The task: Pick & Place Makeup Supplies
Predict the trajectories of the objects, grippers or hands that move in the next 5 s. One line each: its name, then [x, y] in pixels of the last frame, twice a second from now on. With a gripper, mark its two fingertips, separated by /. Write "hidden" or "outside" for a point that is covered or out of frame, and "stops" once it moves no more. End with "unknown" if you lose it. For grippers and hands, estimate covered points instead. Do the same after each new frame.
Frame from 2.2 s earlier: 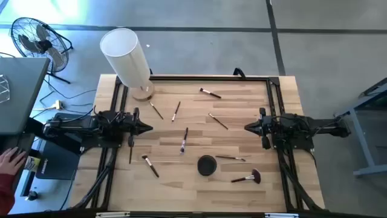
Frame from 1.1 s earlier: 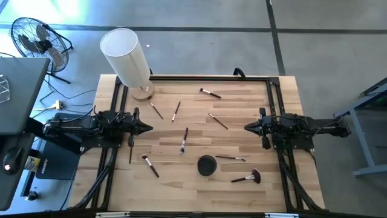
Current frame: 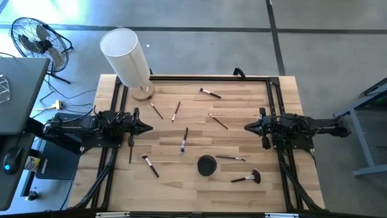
robot's left gripper: [153, 129]/[153, 129] [153, 126]/[153, 126] [158, 120]/[158, 120] [168, 118]/[168, 118] [172, 131]/[172, 131] [173, 134]/[173, 134] [173, 140]/[173, 140] [177, 144]/[179, 145] [179, 144]/[183, 146] [181, 148]/[184, 150] [177, 147]/[177, 147]

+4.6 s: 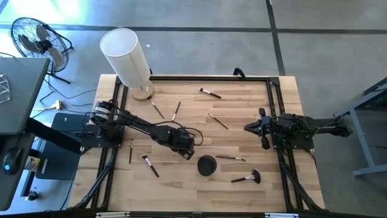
makeup brush with purple bristles: hidden hidden [184, 142] [185, 146] [187, 144] [192, 124] [194, 121] [195, 122] [197, 124] [205, 126] [217, 132]
robot's left gripper: [180, 148]/[183, 150] [176, 146]/[177, 146] [177, 144]/[177, 144] [175, 154]/[175, 154] [179, 153]/[179, 153] [186, 130]/[186, 130] [184, 123]/[184, 123] [183, 128]/[183, 128] [184, 129]/[184, 129] [189, 120]/[191, 124] [176, 122]/[177, 127]
robot's right gripper: [244, 129]/[244, 129] [244, 129]/[244, 129] [244, 129]/[244, 129] [244, 129]/[244, 129] [242, 126]/[242, 126] [223, 118]/[223, 118] [198, 118]/[197, 115] [196, 121]/[195, 118] [197, 122]/[197, 121] [207, 127]/[207, 125] [220, 137]/[221, 135]

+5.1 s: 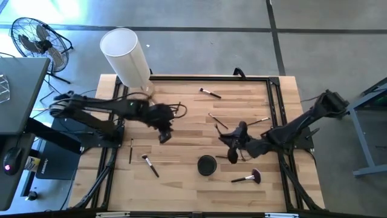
makeup brush with purple bristles: [220, 133] [206, 152] [204, 162] stops
robot's left gripper: [173, 126]/[175, 131] [171, 133]/[172, 138] [170, 135]/[170, 141] [169, 138]/[169, 144] [169, 139]/[169, 140] [165, 130]/[165, 130] [161, 126]/[161, 126] stops
robot's right gripper: [219, 138]/[219, 137] [204, 156]/[205, 154] [201, 162]/[204, 157] [203, 150]/[204, 148] [208, 130]/[208, 130] [206, 108]/[206, 108] [209, 112]/[211, 109] [208, 113]/[210, 110] [208, 116]/[210, 113] [209, 119]/[209, 118] [210, 114]/[210, 114]

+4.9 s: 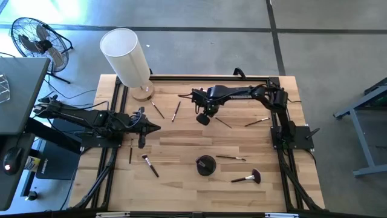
thin black makeup brush: [221, 121] [225, 126] [219, 135] [209, 150] [205, 160] [203, 163] stops
thin black makeup brush: [157, 110] [157, 110] [157, 110] [157, 110] [157, 110] [157, 110] [157, 110] [158, 110] [158, 110] [159, 113] [159, 121]
robot's left gripper: [161, 128]/[161, 128] [161, 128]/[161, 128] [161, 130]/[161, 130] [160, 132]/[160, 132] [160, 131]/[160, 131] [160, 129]/[160, 130] [159, 120]/[161, 124] [157, 111]/[163, 111] [154, 112]/[159, 111] [156, 118]/[159, 117] [156, 130]/[156, 130]
robot's right gripper: [210, 114]/[210, 114] [209, 114]/[209, 114] [216, 122]/[216, 122] [208, 146]/[208, 146] [202, 156]/[202, 155] [201, 159]/[203, 154] [211, 136]/[213, 133] [225, 122]/[226, 121] [228, 121]/[229, 119] stops

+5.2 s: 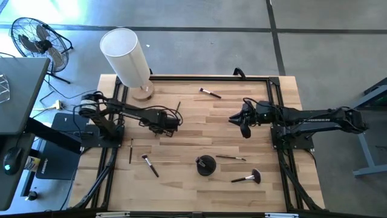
thin black makeup brush: [158, 125] [158, 128] [158, 128] [158, 128] [158, 128] [157, 131] [166, 133] [191, 136] [211, 142] [211, 160] [210, 163]
robot's left gripper: [157, 131]/[157, 132] [155, 130]/[158, 132] [157, 120]/[161, 122] [159, 115]/[163, 116] [160, 116]/[162, 117] [162, 119]/[162, 119] [170, 122]/[170, 122] [201, 115]/[201, 115] [214, 135]/[214, 135] [214, 156]/[214, 156] [213, 156]/[213, 159]

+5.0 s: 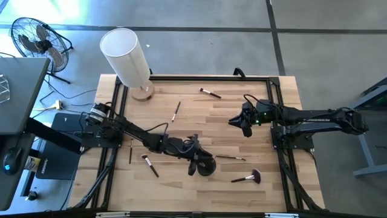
thin black makeup brush: hidden hidden [258, 122] [258, 122] [258, 122] [257, 121] [255, 121] [252, 121] [249, 123] [247, 126] [245, 127]
robot's left gripper: [213, 156]/[213, 159] [204, 140]/[204, 143] [173, 131]/[173, 131] [169, 135]/[169, 135] [158, 124]/[158, 124] [151, 125]/[151, 125] [147, 124]/[147, 124] [147, 122]/[147, 122] [147, 121]/[147, 121] stops
robot's right gripper: [228, 123]/[229, 121] [228, 120]/[229, 119] [229, 115]/[230, 113] [229, 114]/[230, 113] [233, 104]/[233, 104] [248, 115]/[251, 117] [252, 122]/[256, 126] [249, 124]/[252, 124] [246, 132]/[246, 132] [246, 133]/[248, 130] [230, 121]/[233, 117]

